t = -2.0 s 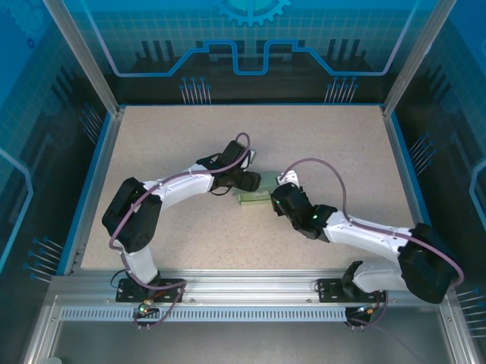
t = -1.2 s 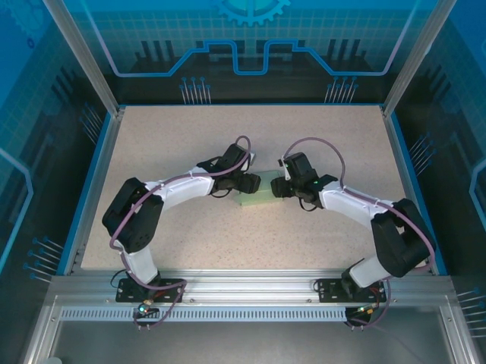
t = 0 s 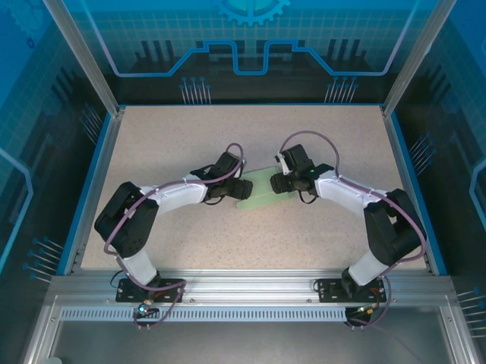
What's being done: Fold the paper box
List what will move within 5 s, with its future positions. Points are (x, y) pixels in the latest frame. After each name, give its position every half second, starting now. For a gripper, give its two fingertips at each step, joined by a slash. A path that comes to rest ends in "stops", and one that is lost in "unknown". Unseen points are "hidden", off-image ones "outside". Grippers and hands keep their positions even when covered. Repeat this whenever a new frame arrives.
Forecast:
light green paper box: (261, 187) (260, 187) (263, 190) (270, 200) (270, 200) (267, 197) (266, 195) stops
robot's left gripper: (229, 183)/(246, 188) (233, 160)/(250, 164) (247, 177)/(259, 178) (246, 194)/(258, 195) (250, 186)/(259, 187) (248, 189)/(255, 189) (247, 188)/(252, 188) (249, 189)/(254, 189) (251, 192)/(257, 192) (252, 196)/(260, 196) (237, 188)/(252, 189)
robot's right gripper: (276, 183)/(290, 179) (276, 194)/(290, 187) (273, 205)/(287, 198) (285, 212)/(298, 209) (282, 210)/(290, 211) (280, 206)/(282, 206) (278, 197)/(278, 197) (278, 194)/(278, 194) (276, 190)/(276, 190) (271, 189)/(272, 189) (270, 188)/(271, 188)

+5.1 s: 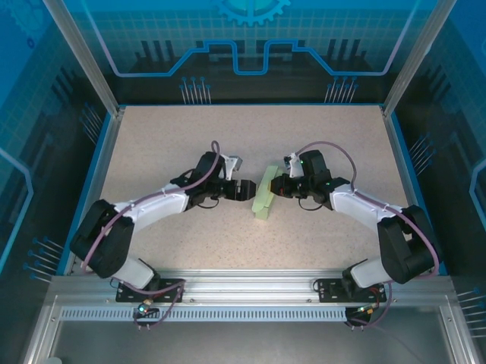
light green paper box: (267, 193) (267, 193) (267, 192) (268, 192) (269, 191) (261, 187) stops
robot's left gripper: (238, 188)/(255, 190) (253, 195)/(271, 206) (257, 199)/(273, 211) (258, 198)/(270, 207) (257, 198)/(265, 204) (245, 189)/(251, 196) (242, 190)/(247, 198) stops
robot's right gripper: (270, 187)/(270, 188) (270, 187)/(270, 187) (270, 187)/(270, 187) (271, 187)/(273, 188) (280, 182)/(286, 183) (282, 167)/(293, 163) (280, 171)/(288, 160) (279, 173)/(282, 166) (278, 169)/(279, 167) stops

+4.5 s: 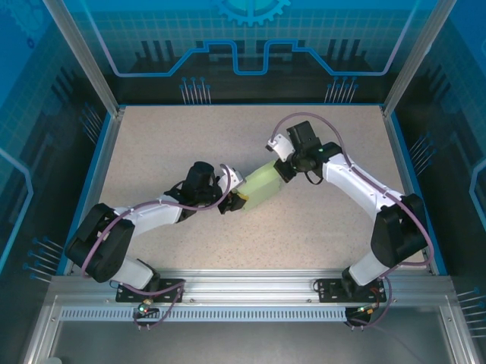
light green paper box: (259, 187) (260, 189) (260, 192) (260, 193) stops
robot's left gripper: (242, 190)/(247, 198) (243, 191)/(248, 199) (243, 194)/(248, 201) (244, 193)/(249, 201) (242, 188)/(250, 201) (234, 186)/(245, 197) (232, 200)/(236, 203) (234, 199)/(235, 200) (237, 198)/(237, 198) (239, 196)/(239, 196) (240, 194)/(240, 194)
robot's right gripper: (278, 167)/(278, 167) (278, 169)/(279, 169) (279, 175)/(279, 174) (281, 178)/(282, 178) (280, 182)/(280, 182) (281, 183)/(281, 183) (281, 183)/(281, 183) (281, 183)/(281, 183) (283, 185)/(283, 185) stops

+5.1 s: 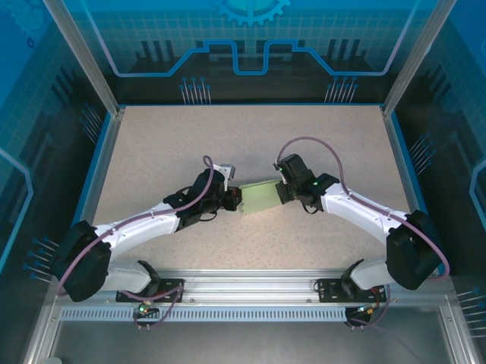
robot's left gripper: (240, 194)/(241, 194) (241, 192)/(242, 192) (242, 191)/(242, 191) (242, 190)/(243, 190) (243, 188)/(243, 188) (242, 188)/(242, 188) (236, 192)/(241, 193) (229, 190)/(243, 192) (221, 184)/(236, 186) (226, 192)/(241, 193) (230, 192)/(244, 194)

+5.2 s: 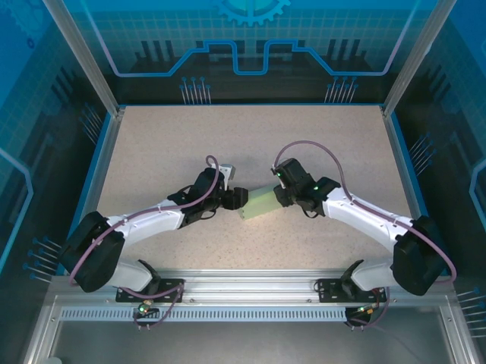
light green paper box: (260, 202) (263, 202) (263, 202) (263, 202) (264, 202) (264, 201) (267, 199) (268, 195) (268, 194) (267, 189) (266, 179)
robot's left gripper: (231, 192)/(245, 194) (232, 191)/(246, 194) (233, 191)/(248, 194) (233, 192)/(248, 195) (229, 191)/(246, 193) (238, 201)/(248, 201) (242, 196)/(249, 196) (242, 186)/(254, 187) (242, 188)/(253, 189) (245, 189)/(253, 190) (244, 174)/(253, 174)
robot's right gripper: (281, 191)/(289, 187) (281, 181)/(292, 176) (281, 182)/(292, 179) (281, 188)/(290, 186) (282, 187)/(290, 186) (281, 187)/(290, 185) (283, 186)/(292, 184) (284, 188)/(295, 186) (283, 193)/(294, 191) (282, 192)/(292, 190) (280, 176)/(289, 175)

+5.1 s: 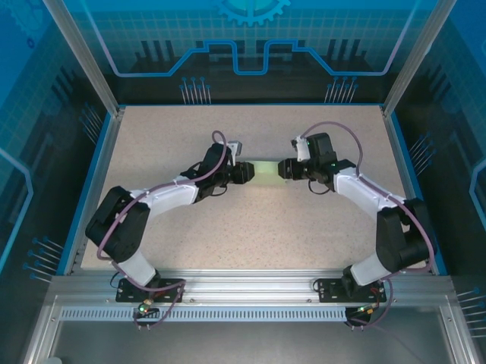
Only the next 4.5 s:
light green paper box: (266, 173) (264, 161) (266, 165) (266, 169) (268, 174) stops
robot's left gripper: (244, 170)/(253, 170) (242, 162)/(252, 162) (243, 164)/(253, 165) (243, 176)/(253, 176) (244, 177)/(256, 177) (237, 174)/(252, 175) (203, 159)/(228, 163) (172, 161)/(199, 162) (157, 168)/(184, 167) (156, 173)/(181, 172)
robot's right gripper: (279, 169)/(289, 168) (275, 155)/(285, 154) (277, 165)/(287, 164) (277, 178)/(287, 177) (280, 184)/(291, 183) (291, 174)/(304, 170) (311, 158)/(336, 152) (328, 168)/(357, 167) (322, 176)/(349, 175) (319, 171)/(346, 168)

